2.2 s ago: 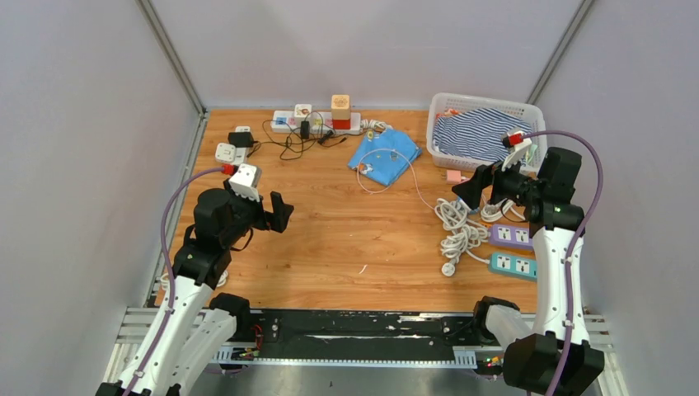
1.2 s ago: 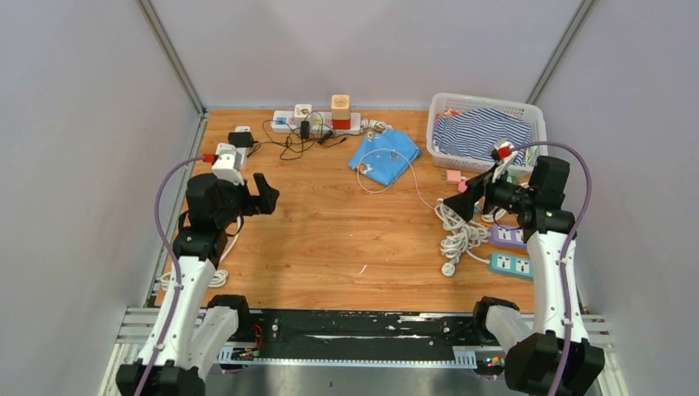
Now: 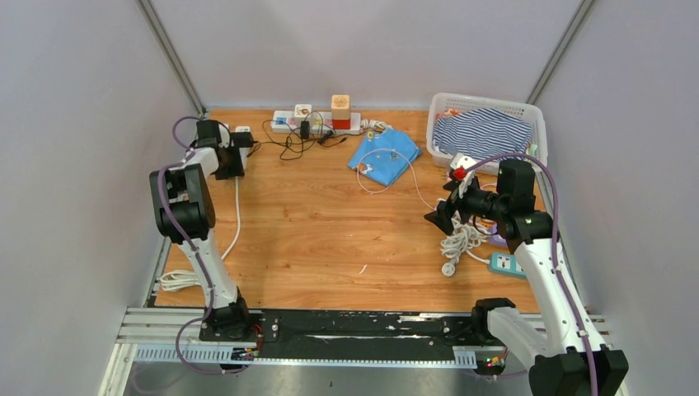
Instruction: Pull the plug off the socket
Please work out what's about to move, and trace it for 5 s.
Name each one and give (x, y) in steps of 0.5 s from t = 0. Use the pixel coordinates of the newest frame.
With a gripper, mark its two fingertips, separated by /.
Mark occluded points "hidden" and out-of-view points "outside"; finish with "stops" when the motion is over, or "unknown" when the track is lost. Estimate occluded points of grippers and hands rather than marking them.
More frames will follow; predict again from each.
white power strip: (237, 151) (239, 152) (250, 178) (298, 197) (356, 220) (380, 236) (388, 241) stops
black plug adapter: (241, 139) (244, 140) (251, 166) (302, 184) (363, 210) (385, 230) (391, 235) stops
robot's left gripper: (232, 177)/(243, 175) (242, 175)/(242, 175) (256, 200)/(256, 200) (308, 215)/(308, 215) (342, 243)/(343, 243) (356, 262)/(356, 262) (356, 244)/(363, 258) (344, 224)/(359, 249) (332, 206)/(355, 226) (343, 212)/(363, 231) (349, 219)/(367, 236)
robot's right gripper: (424, 215)/(442, 188) (425, 216)/(442, 188) (425, 216)/(442, 188) (425, 215)/(443, 188) (425, 215)/(443, 188) (423, 217)/(439, 190) (417, 223)/(431, 199) (407, 231)/(418, 208) (405, 224)/(417, 213) (404, 222)/(409, 218) (401, 226)/(407, 222)

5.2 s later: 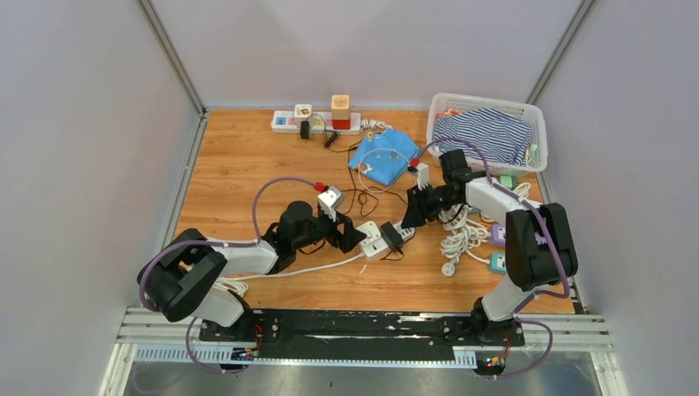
robot's left gripper: (349, 219)/(366, 234) (356, 224)/(370, 236) (358, 225)/(371, 236) (346, 216)/(362, 230) (325, 228)/(343, 240) (323, 228)/(340, 240) (322, 228)/(339, 241) (333, 231)/(351, 249) (345, 237)/(363, 248) (357, 231)/(372, 238) (364, 235)/(375, 239)
robot's right gripper: (401, 226)/(406, 222) (401, 229)/(405, 226) (400, 228)/(404, 226) (400, 228)/(407, 224) (401, 221)/(411, 206) (385, 237)/(397, 217) (385, 240)/(397, 224) (391, 234)/(396, 227) stops

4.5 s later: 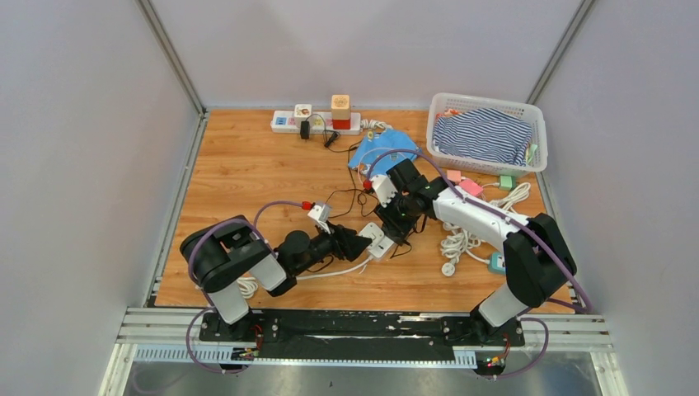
robot's left gripper: (357, 231)/(372, 238) (364, 235)/(375, 239) (370, 239)/(376, 242) (371, 240)/(376, 242) (370, 240)/(376, 242) (363, 238)/(378, 243) (345, 235)/(364, 248) (347, 241)/(369, 259) (361, 244)/(382, 260) (368, 243)/(386, 257) (372, 245)/(384, 255)

